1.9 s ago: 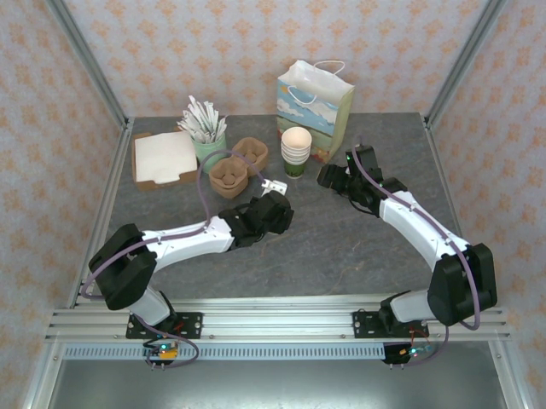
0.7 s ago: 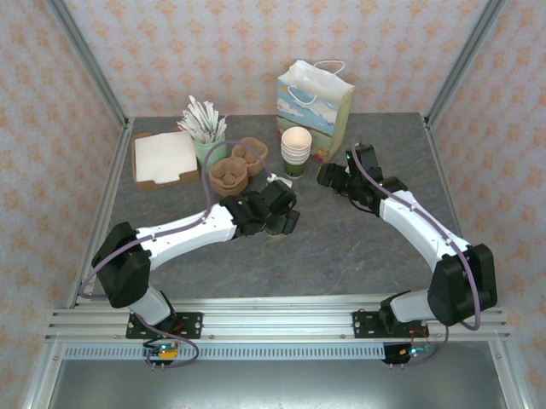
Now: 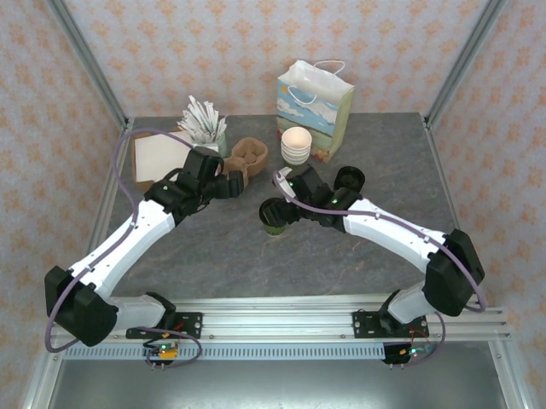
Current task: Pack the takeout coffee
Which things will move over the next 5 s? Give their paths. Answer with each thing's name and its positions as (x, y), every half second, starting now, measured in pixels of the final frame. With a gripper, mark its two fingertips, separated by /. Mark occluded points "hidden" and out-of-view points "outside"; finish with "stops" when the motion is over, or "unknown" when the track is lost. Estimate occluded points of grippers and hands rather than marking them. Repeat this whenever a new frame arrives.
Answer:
robot's left gripper: (207, 179)/(237, 178) (217, 175)/(240, 175) (227, 157)/(246, 164) (229, 158)/(243, 164) (230, 158)/(243, 163) (229, 159)/(242, 164) (231, 158)/(243, 163) (233, 160)/(245, 164) (235, 160)/(243, 164) (235, 160)/(243, 163) (235, 152)/(243, 155)
robot's right gripper: (271, 211)/(292, 198) (287, 185)/(311, 177) (295, 177)/(320, 171) (297, 177)/(323, 172) (297, 178)/(322, 174) (297, 179)/(322, 175) stops

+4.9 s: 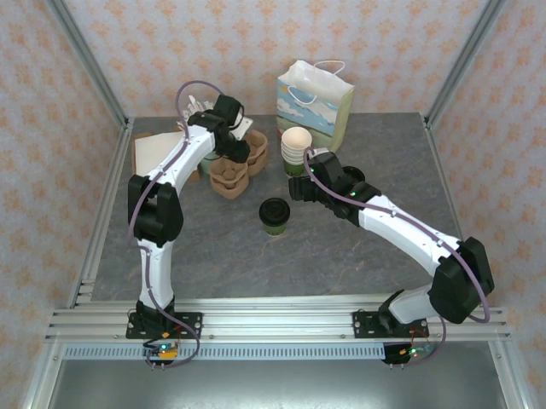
brown pulp cup carrier: (239, 158) (238, 155) (243, 150) (244, 153) (243, 153) (243, 153) (243, 153) (242, 151) (240, 150) (234, 151) (221, 144)
printed paper bag: (314, 112) (314, 112) (314, 112) (314, 112) (314, 111) (315, 111) (322, 108) (340, 84) (352, 120) (350, 186) (316, 234)
robot's left gripper: (235, 154)/(243, 157) (236, 152)/(244, 155) (239, 148)/(248, 151) (241, 152)/(250, 154) (241, 151)/(250, 154) (241, 151)/(250, 154) (241, 151)/(250, 154) (239, 149)/(248, 152) (237, 146)/(247, 149) (231, 148)/(240, 151) (219, 139)/(230, 142)
robot's right gripper: (296, 183)/(321, 179) (305, 161)/(331, 159) (349, 87)/(372, 96) (347, 81)/(368, 89) (345, 84)/(356, 87) (348, 84)/(351, 85) (357, 81)/(357, 81) (385, 50)/(385, 50) (410, 74)/(410, 74) (399, 144)/(400, 144) (352, 186)/(352, 186)

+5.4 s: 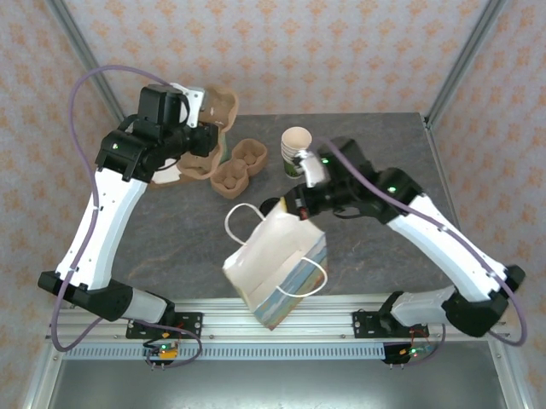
brown pulp cup carrier: (208, 133) (177, 123) (161, 119) (165, 127) (180, 148) (189, 159) (199, 162) (207, 169) (211, 172) stops
printed paper bag: (276, 263) (222, 251) (210, 233) (213, 217) (217, 207) stops
robot's left gripper: (202, 129)/(213, 131) (169, 122)/(181, 123) (151, 112)/(163, 112) (160, 121)/(171, 121) (181, 149)/(192, 151) (185, 158)/(195, 160) (199, 160)/(208, 163) (207, 165)/(216, 169) (209, 169)/(218, 174) stops
robot's right gripper: (284, 204)/(284, 204) (226, 189)/(226, 189) (206, 174)/(207, 174) (215, 162)/(215, 162) (225, 151)/(226, 150) (224, 147)/(239, 145) (241, 131)/(260, 129) (287, 131)/(307, 133) (286, 137)/(306, 139) stops

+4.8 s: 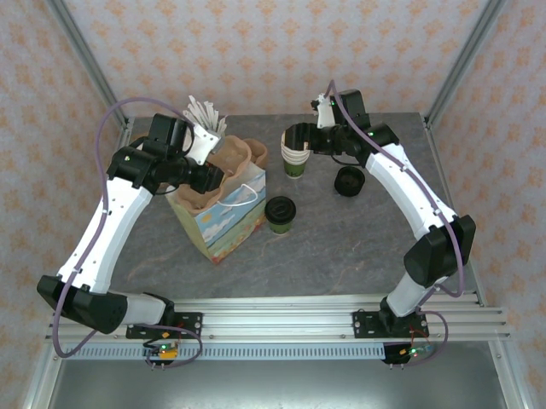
robot's left gripper: (212, 172)/(221, 177) (212, 171)/(220, 176) (211, 169)/(220, 173) (210, 173)/(218, 178) (210, 171)/(218, 175) (212, 169)/(220, 174) (209, 175)/(217, 180) (211, 175)/(219, 180) (215, 175)/(223, 180) (212, 178)/(220, 184) (208, 181)/(216, 187)

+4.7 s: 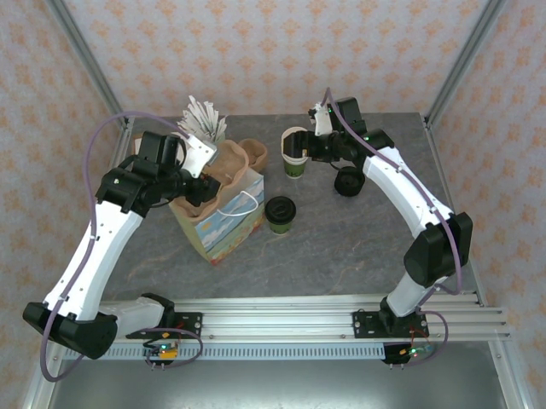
brown pulp cup carrier: (210, 181) (212, 185) (212, 185) (215, 184) (218, 182) (219, 182) (218, 185) (216, 188) (213, 194) (213, 196) (215, 199)
robot's left gripper: (210, 178)/(218, 184) (211, 184)/(219, 189) (211, 185)/(220, 191) (214, 184)/(222, 190) (215, 180)/(223, 187) (218, 180)/(225, 187) (217, 185)/(225, 191) (214, 186)/(221, 193) (211, 194)/(219, 200) (211, 195)/(219, 202) (214, 199)/(222, 206)

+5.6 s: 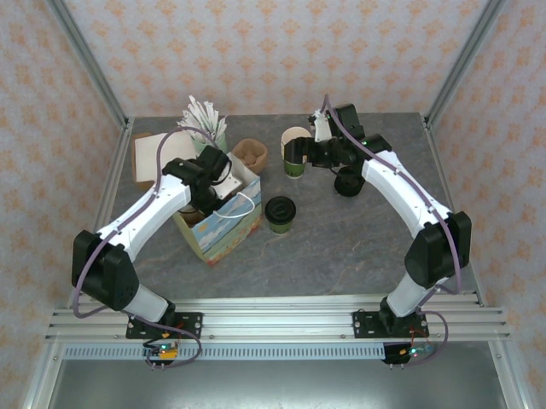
brown pulp cup carrier: (216, 204) hidden hidden hidden hidden hidden hidden hidden hidden (230, 210) (230, 210)
printed paper bag: (218, 209) (222, 206) (225, 203) (229, 200) (231, 200) (235, 197) (233, 197) (232, 198) (230, 199) stops
robot's left gripper: (215, 211)/(223, 217) (226, 208)/(234, 213) (231, 209)/(240, 214) (230, 213)/(241, 218) (231, 215)/(245, 221) (232, 212)/(248, 219) (227, 209)/(249, 216) (226, 194)/(252, 202) (218, 170)/(247, 178) (214, 162)/(244, 170) (203, 156)/(234, 163)

